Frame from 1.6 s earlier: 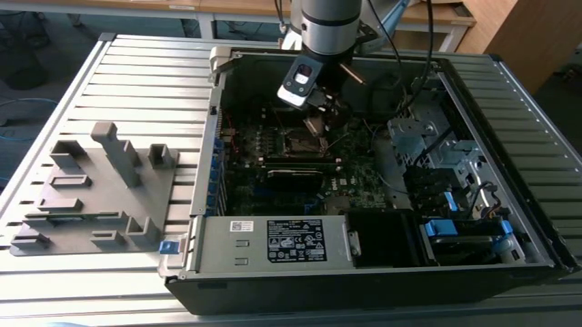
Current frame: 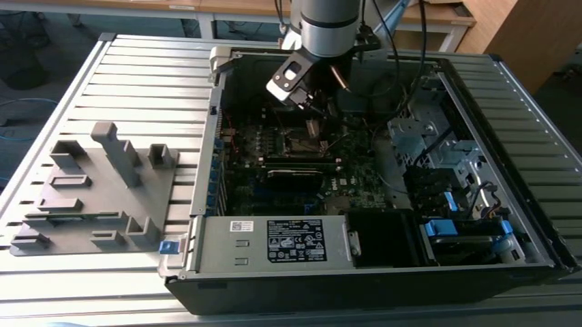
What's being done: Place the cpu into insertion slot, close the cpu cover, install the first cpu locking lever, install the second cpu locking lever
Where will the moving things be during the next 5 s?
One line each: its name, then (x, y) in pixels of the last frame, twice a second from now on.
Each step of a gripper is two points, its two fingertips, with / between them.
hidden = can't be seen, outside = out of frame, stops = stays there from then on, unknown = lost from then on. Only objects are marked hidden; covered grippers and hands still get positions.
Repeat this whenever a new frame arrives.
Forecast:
square metal CPU chip: (317, 127) (317, 127) (316, 128) (315, 128) (314, 128) (312, 127) (308, 127) (305, 126) stops
gripper: (327, 141)/(321, 124) (326, 142)/(322, 125) (325, 143)/(322, 125) (323, 142)/(320, 125) (321, 141)/(319, 124) (320, 140)/(317, 123) (314, 139)/(311, 122) stops

